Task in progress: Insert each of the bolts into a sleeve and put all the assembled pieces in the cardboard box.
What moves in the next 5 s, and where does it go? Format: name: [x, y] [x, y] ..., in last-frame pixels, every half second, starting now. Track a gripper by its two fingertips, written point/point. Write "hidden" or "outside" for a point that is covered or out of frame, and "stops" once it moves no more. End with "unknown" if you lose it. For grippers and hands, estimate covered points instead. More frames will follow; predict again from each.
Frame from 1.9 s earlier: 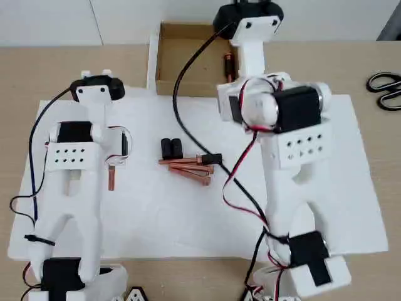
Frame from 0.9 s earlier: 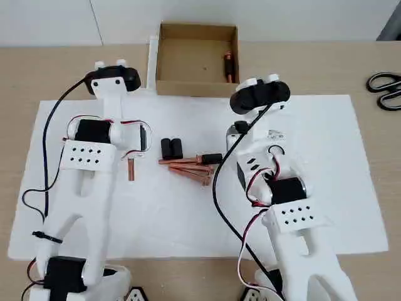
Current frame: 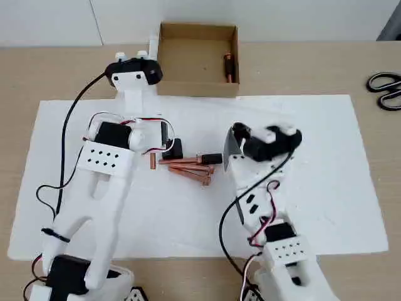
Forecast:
copper bolt: [153, 146] [180, 136] [196, 128] [194, 124] [207, 130] [210, 130] [212, 130] [213, 134] stops
black sleeve: [241, 134] [233, 147] [226, 158] [225, 160] [222, 162] [224, 162] [222, 164] [222, 165] [222, 165] [220, 167] [219, 167]
left gripper: [148, 133]/[157, 133] [176, 122]/[185, 123] [191, 116]/[202, 117] [189, 113]/[200, 113] [202, 120]/[214, 121] [205, 119]/[217, 120] [207, 119]/[219, 120] [209, 122]/[221, 124] stops
right gripper: [232, 129]/[248, 129] [225, 144]/[241, 141] [217, 156]/[233, 153] [217, 159]/[232, 155] [215, 162]/[230, 157] [216, 163]/[231, 157] [215, 165]/[229, 159] [215, 166]/[229, 160] [215, 166]/[229, 160] [212, 168]/[226, 163] [212, 169]/[226, 163]

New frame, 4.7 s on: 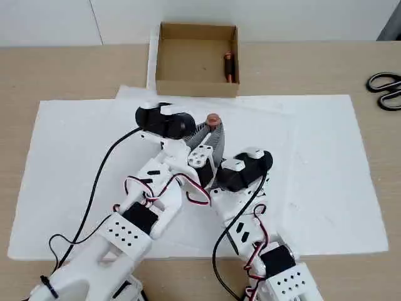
copper bolt: [212, 134] [210, 137] [211, 142] [212, 151] hidden hidden [237, 157] [251, 134] [236, 61] hidden hidden
black sleeve: [219, 167] [219, 167] [219, 167] [219, 167] [219, 168] [224, 166] [238, 156] [251, 119] hidden hidden hidden
left gripper: [208, 123]/[220, 124] [206, 125]/[218, 127] [206, 131]/[217, 132] [207, 140]/[219, 141] [203, 140]/[221, 142] [182, 135]/[206, 135] [138, 130]/[165, 125] [102, 142]/[129, 140] [85, 149]/[113, 145] [82, 151]/[110, 146] [82, 151]/[111, 147]
right gripper: [212, 169]/[226, 163] [211, 169]/[226, 163] [211, 169]/[226, 163] [211, 169]/[226, 163] [212, 169]/[226, 163] [217, 166]/[231, 161] [230, 153]/[245, 150] [243, 117]/[258, 114] [234, 70]/[247, 68] [220, 61]/[232, 58] [212, 67]/[224, 64]

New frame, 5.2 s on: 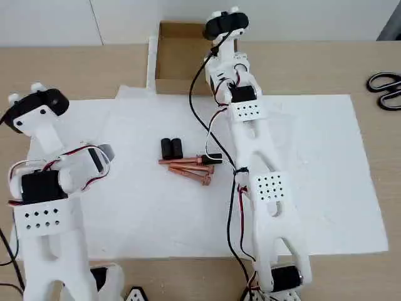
black sleeve: [177, 148] [177, 148] [177, 148] [177, 148] [177, 148] [177, 148] [177, 148] [178, 148] [178, 149] [182, 148] [190, 145]
left gripper: [82, 151]/[111, 147] [82, 151]/[111, 147] [83, 152]/[111, 148] [86, 160]/[114, 157] [89, 167]/[117, 166] [90, 168]/[119, 167] [92, 169]/[120, 168] stops
right gripper: [211, 70]/[222, 66] [206, 66]/[222, 61] [207, 34]/[238, 29] [194, 64]/[222, 59] [180, 104]/[203, 99] [175, 120]/[198, 115] [171, 136]/[193, 132] [171, 146]/[187, 143] [172, 148]/[185, 146] [175, 147]/[187, 145] [184, 145]/[196, 143]

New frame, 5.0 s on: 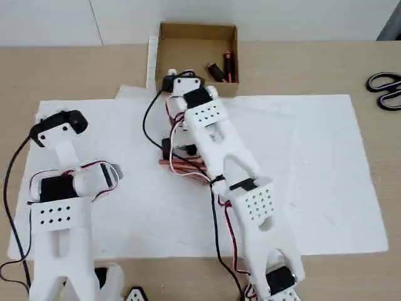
black sleeve: [190, 145] [212, 117] [258, 107] [261, 110] [309, 113] [315, 115] stops
copper bolt: [190, 176] [190, 176] [190, 176] [190, 176] [190, 176] [190, 176] [190, 176] [190, 176] hidden hidden [195, 167]
black sleeve: hidden [212, 159] [212, 159] [212, 159] [212, 159] [212, 159] [212, 159] [212, 159] hidden [213, 150] hidden
left gripper: [93, 170]/[122, 169] [109, 150]/[137, 152] [132, 114]/[164, 116] [150, 149]/[165, 173] [160, 145]/[171, 169] [182, 160]/[182, 187] [192, 161]/[192, 186] [197, 168]/[197, 193] [197, 171]/[196, 199] [200, 169]/[200, 179] [204, 164]/[204, 172]
right gripper: [184, 145]/[196, 143] [206, 116]/[219, 115] [252, 104]/[265, 106] [255, 107]/[268, 109] [303, 109]/[316, 113] [309, 111]/[322, 115] stops

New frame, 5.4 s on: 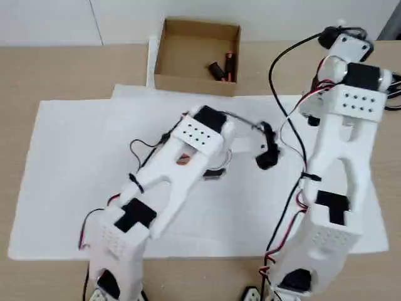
black sleeve: [315, 115] [313, 114] [310, 114] [309, 114] [309, 114] [309, 114] [312, 107] hidden [280, 139] [252, 157] [249, 162]
copper bolt: [199, 161] [174, 163] [149, 165] [138, 167] [137, 167] [137, 167] [135, 156] [130, 126] [136, 134] [170, 133] [190, 124]
left gripper: [209, 156]/[209, 164] [179, 156]/[182, 161] [149, 156]/[155, 158] [135, 156]/[143, 158] [134, 158]/[143, 160] [134, 158]/[142, 160] [133, 145]/[142, 147] [128, 115]/[136, 116] [135, 122]/[143, 123] [167, 119]/[175, 120] [187, 109]/[196, 109]
right gripper: [309, 111]/[322, 115] [306, 110]/[319, 114] [304, 110]/[317, 114] [303, 110]/[316, 114] [303, 110]/[316, 114] [303, 110]/[316, 114] [303, 101]/[317, 105] [290, 103]/[306, 105] [271, 139]/[289, 137] [245, 159]/[261, 155] [240, 162]/[256, 159]

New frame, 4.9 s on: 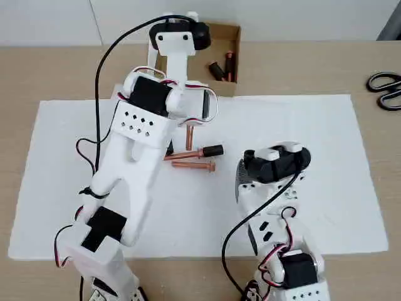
black sleeve: [250, 160] [243, 169] [240, 173] [234, 172] [222, 174] [216, 178] [217, 179] [217, 180] [216, 181] stops
copper bolt: [190, 124] hidden [171, 132] [184, 138] [205, 143] [211, 142] [216, 145] [214, 150] [212, 155] [207, 155] [208, 156]
left gripper: [186, 110]/[195, 110] [189, 104]/[200, 105] [174, 111]/[186, 113] [177, 124]/[190, 126] [200, 130]/[212, 132] [206, 129]/[218, 131] [211, 132]/[223, 132] [210, 138]/[222, 139] [207, 142]/[220, 145] [200, 142]/[213, 144] [202, 143]/[214, 145]
right gripper: [241, 161]/[258, 157] [234, 170]/[250, 167] [231, 174]/[247, 171] [225, 172]/[242, 170] [214, 175]/[230, 171] [208, 182]/[223, 175] [209, 183]/[224, 176] [209, 184]/[224, 177] [208, 185]/[223, 178] stops

